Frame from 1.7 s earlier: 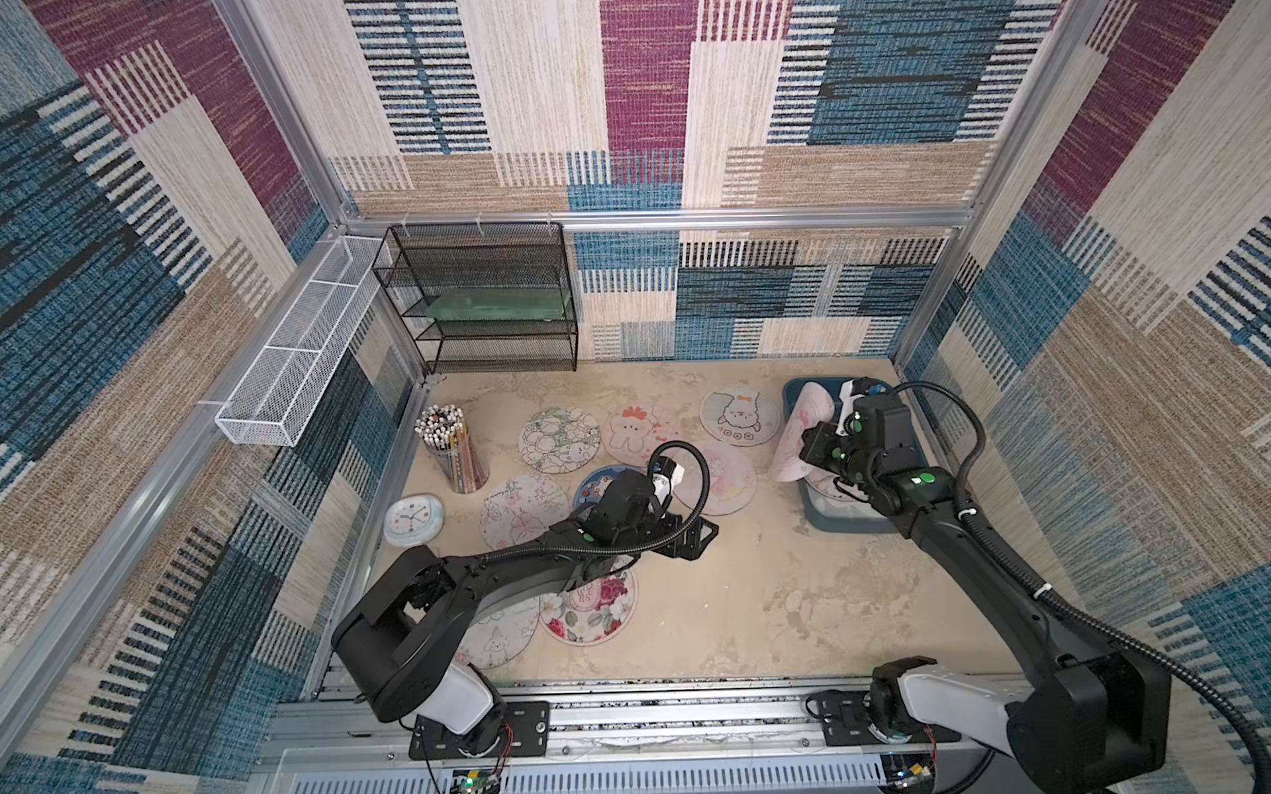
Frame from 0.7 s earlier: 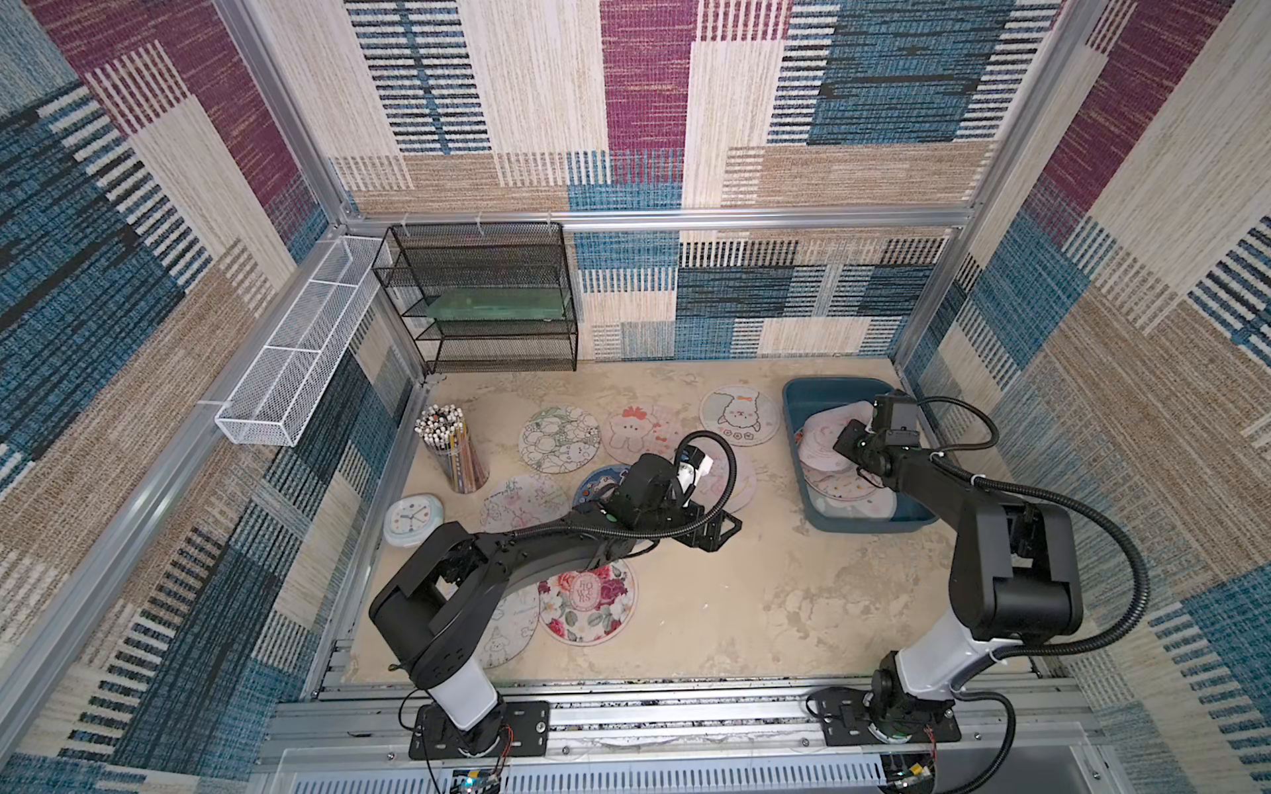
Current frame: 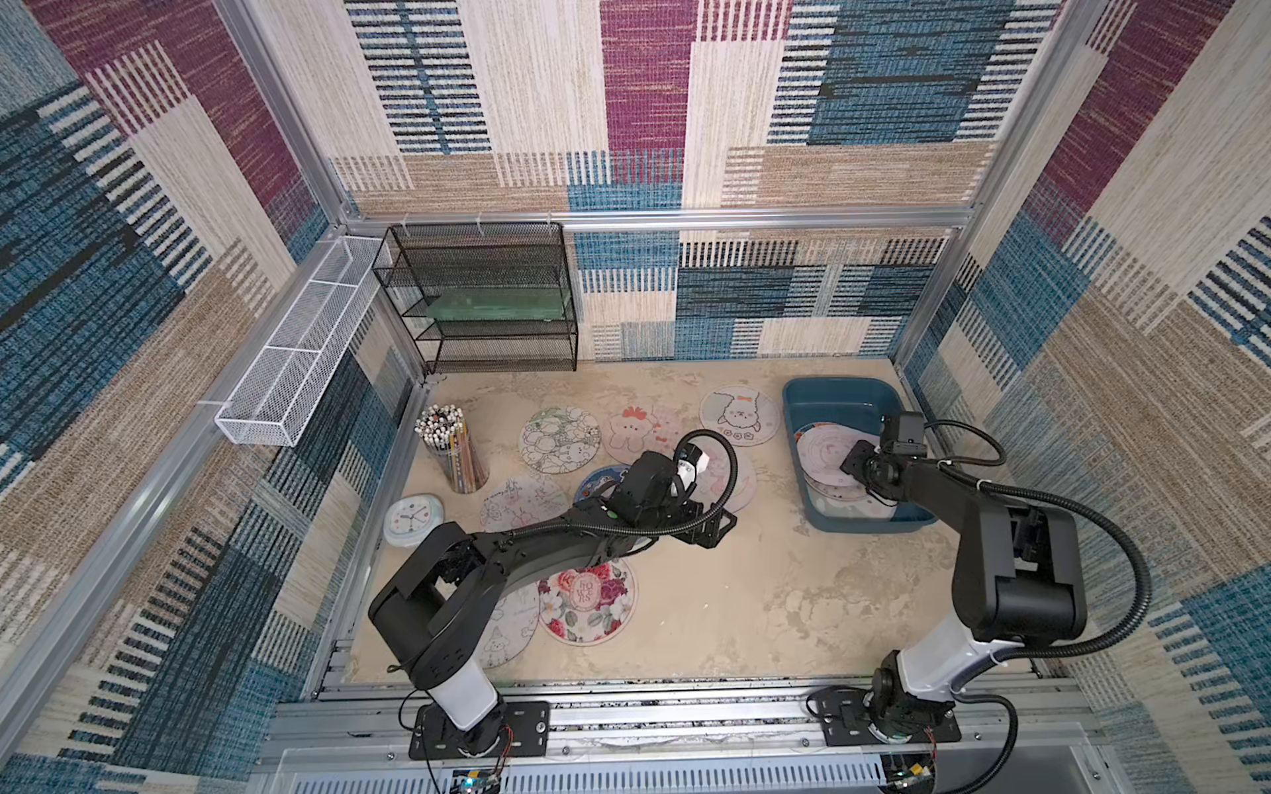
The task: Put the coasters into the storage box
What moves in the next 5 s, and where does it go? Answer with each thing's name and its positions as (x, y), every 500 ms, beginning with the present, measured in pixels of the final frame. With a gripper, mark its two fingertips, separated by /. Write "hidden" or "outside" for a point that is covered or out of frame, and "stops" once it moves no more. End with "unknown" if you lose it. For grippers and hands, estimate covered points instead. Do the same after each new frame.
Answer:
pale pink round coaster: (715, 478) (715, 478) (715, 478) (715, 478) (715, 478) (715, 478) (714, 479) (711, 480) (713, 473) (747, 443) (815, 412)
robot's left gripper: (695, 506)/(735, 521) (700, 500)/(742, 512) (690, 510)/(732, 516) (688, 486)/(730, 493) (676, 472)/(716, 475) (676, 475)/(715, 478) stops
robot's right gripper: (847, 459)/(871, 475) (821, 433)/(864, 455) (762, 424)/(808, 432) (717, 438)/(760, 445) (722, 453)/(763, 463) (723, 469)/(763, 480) (713, 465)/(750, 476) (719, 468)/(737, 475) (720, 472)/(725, 473) (746, 436)/(750, 437) (826, 400)/(831, 403)

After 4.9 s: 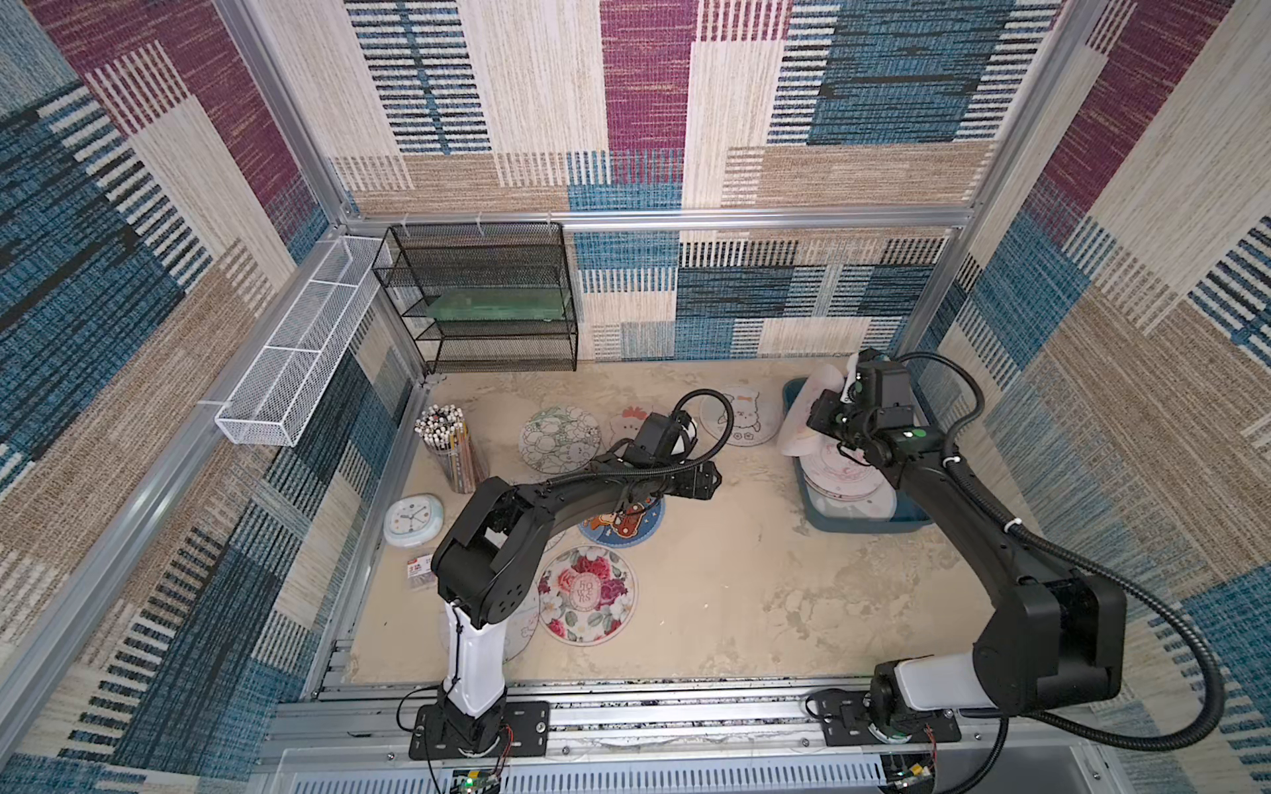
pale pink round coaster: (810, 411) (834, 415) (849, 429) (842, 459) (844, 462) (846, 466) (846, 466) (848, 466) (850, 466) (856, 468) (862, 468)
robot's left gripper: (683, 475)/(721, 480) (686, 480)/(723, 485) (684, 481)/(721, 487) (686, 481)/(724, 486) (684, 480)/(722, 484) (674, 475)/(713, 479) (638, 486)/(680, 486) (624, 487)/(666, 486) (634, 481)/(675, 482) stops
robot's right gripper: (812, 405)/(817, 407) (852, 407)/(857, 410) (849, 428)/(854, 431) (849, 457)/(862, 466) (849, 445)/(884, 469) (836, 429)/(882, 455) (731, 443)/(776, 450) (710, 427)/(753, 435) (718, 423)/(759, 434) (737, 406)/(777, 421) (743, 405)/(783, 419)

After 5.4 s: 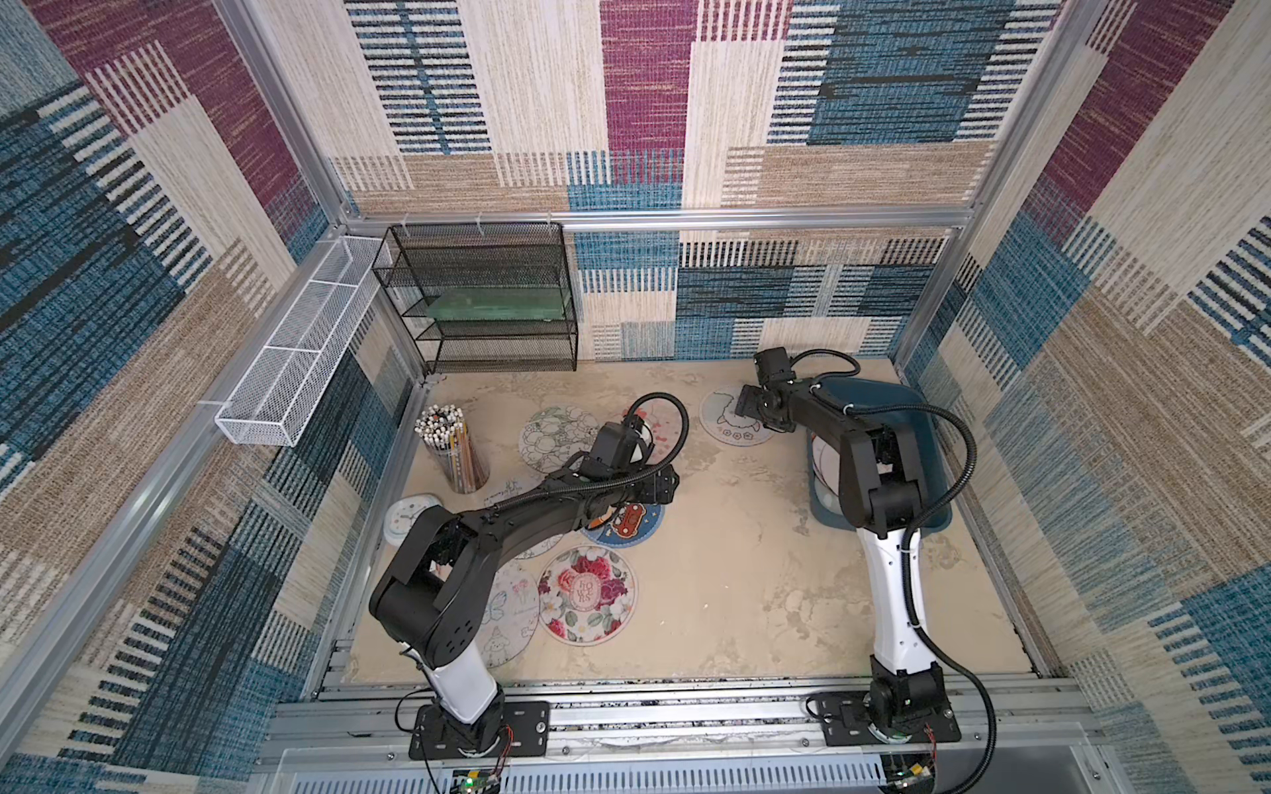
pale cat drawing coaster: (739, 415) (733, 415) (731, 415) (729, 415) (724, 415) (718, 424) (758, 425) (817, 416) (860, 409) (859, 428) (859, 455)
robot's right gripper: (743, 407)/(778, 418) (751, 410)/(768, 416) (733, 405)/(769, 417) (734, 413)/(766, 420) (740, 416)/(756, 419) (740, 420)/(743, 421) (753, 407)/(757, 408) (821, 394)/(825, 396) (881, 396)/(886, 398) (868, 411)/(872, 413) (873, 457)/(882, 463)

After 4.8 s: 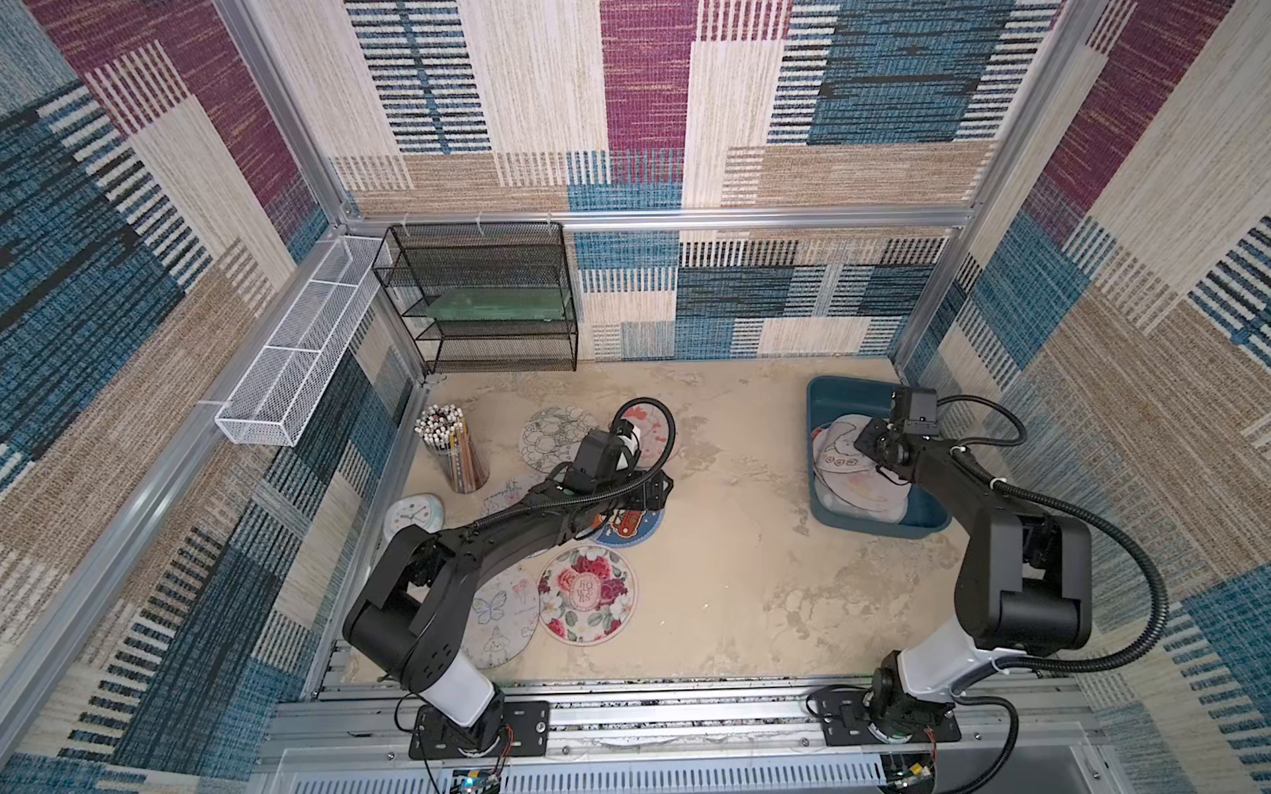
pale cat drawing coaster: (858, 449) (859, 462) (862, 471) (862, 474) (862, 474) (860, 474) (824, 466) (798, 461) stops
teal storage box: (876, 455) (876, 455) (876, 455) (876, 455) (876, 455) (872, 455) (833, 442) (802, 439) stops
robot's left gripper: (633, 482)/(672, 484) (643, 479)/(680, 482) (641, 478)/(680, 481) (620, 478)/(661, 478) (606, 488)/(647, 485) (597, 492)/(638, 491) (593, 491)/(634, 490) (587, 494)/(629, 490) (577, 504)/(618, 494) (580, 513)/(619, 502) (580, 515)/(619, 503)
robot's right gripper: (872, 442)/(876, 445) (881, 465)/(891, 472) (873, 448)/(912, 476) (812, 420)/(857, 438) (790, 419)/(833, 435) (767, 413)/(806, 425) (723, 421)/(762, 429) (693, 410)/(731, 417) (658, 442)/(700, 441) (639, 488)/(677, 487) (628, 498)/(663, 498)

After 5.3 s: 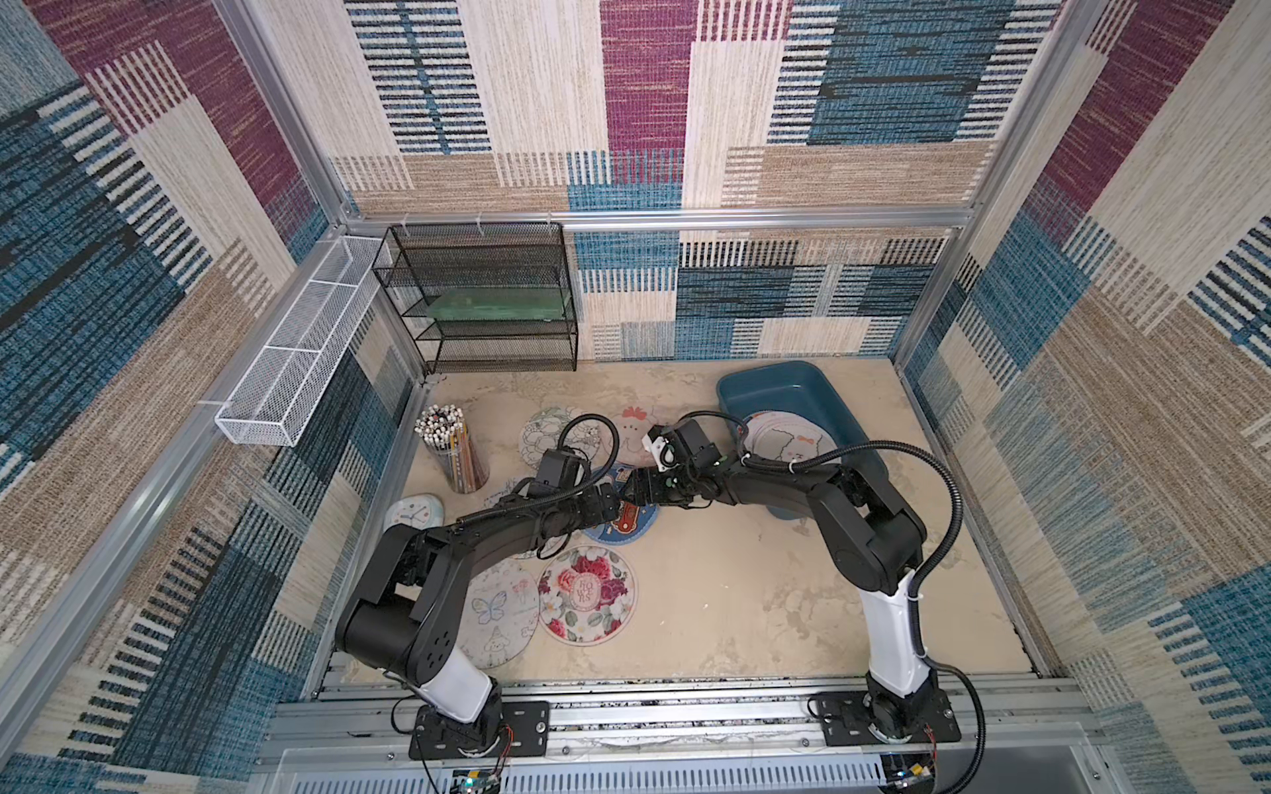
blue cartoon coaster: (618, 504) (620, 502) (652, 461) (721, 399) (767, 405) (779, 435) (787, 447) stops
robot's left gripper: (580, 515)/(619, 503) (581, 514)/(620, 502) (588, 505)/(626, 494) (598, 496)/(633, 487) (611, 490)/(645, 484) (621, 489)/(653, 484) (621, 490)/(654, 485) (607, 499)/(644, 491) (593, 511)/(631, 501) (569, 536)/(610, 522) (558, 561)/(599, 544)
robot's right gripper: (620, 497)/(649, 498) (633, 504)/(639, 504) (654, 472)/(658, 472) (727, 404)/(731, 405) (774, 408)/(778, 409) (796, 444)/(800, 445) (799, 449)/(823, 459) (802, 433)/(841, 448) (713, 460)/(751, 457) (626, 542)/(659, 524) (606, 575)/(635, 557)

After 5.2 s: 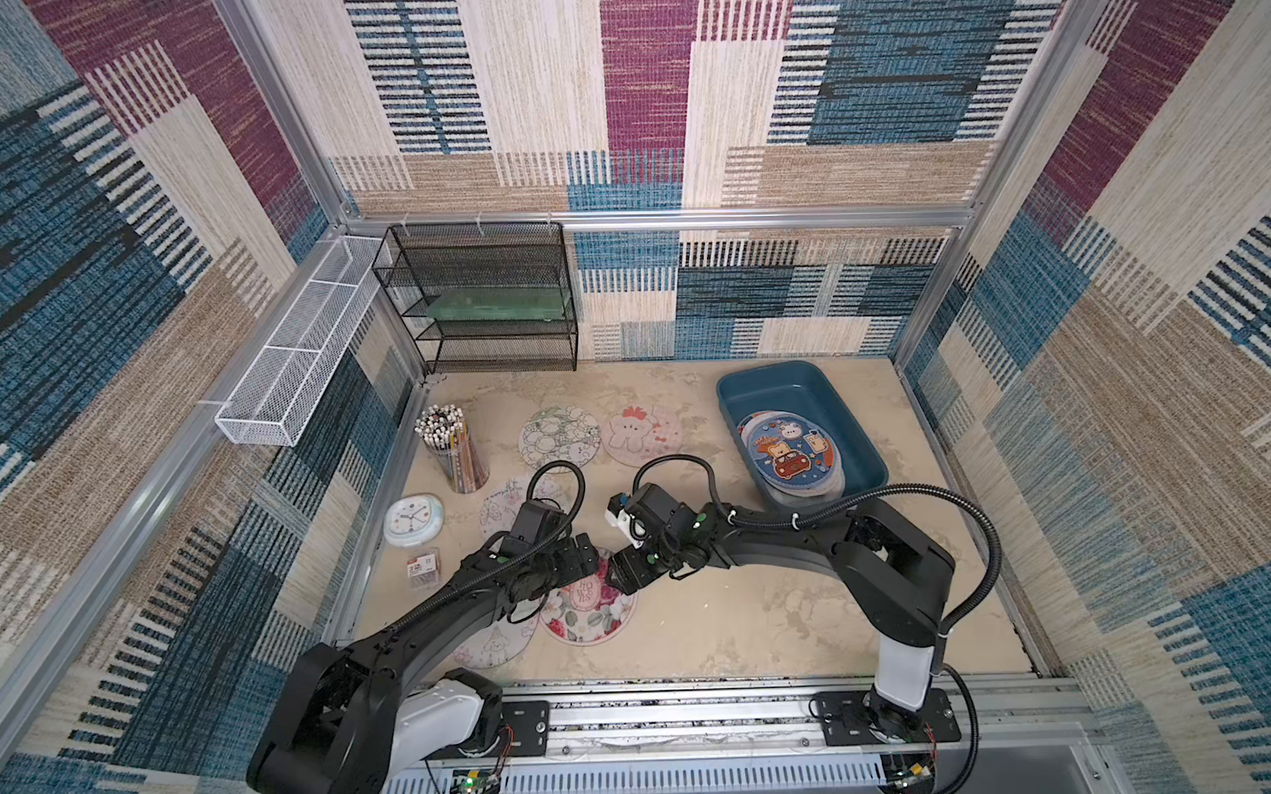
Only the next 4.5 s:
red rose floral coaster: (586, 594) (586, 594) (586, 594) (598, 579) (638, 516) (723, 403) (770, 393) (784, 432) (789, 443) (790, 447)
robot's left gripper: (556, 574)/(597, 555) (559, 570)/(600, 551) (560, 568)/(600, 550) (563, 561)/(603, 543) (575, 531)/(615, 517) (584, 521)/(623, 509) (589, 513)/(628, 501) (592, 507)/(630, 496) (593, 502)/(632, 491) (580, 503)/(621, 491)
robot's right gripper: (607, 582)/(637, 564) (604, 592)/(629, 577) (604, 589)/(614, 584) (614, 581)/(617, 580) (651, 515)/(655, 514) (729, 409)/(732, 409) (773, 397)/(776, 398) (799, 440)/(802, 441) (803, 442)/(824, 451) (777, 422)/(821, 433)

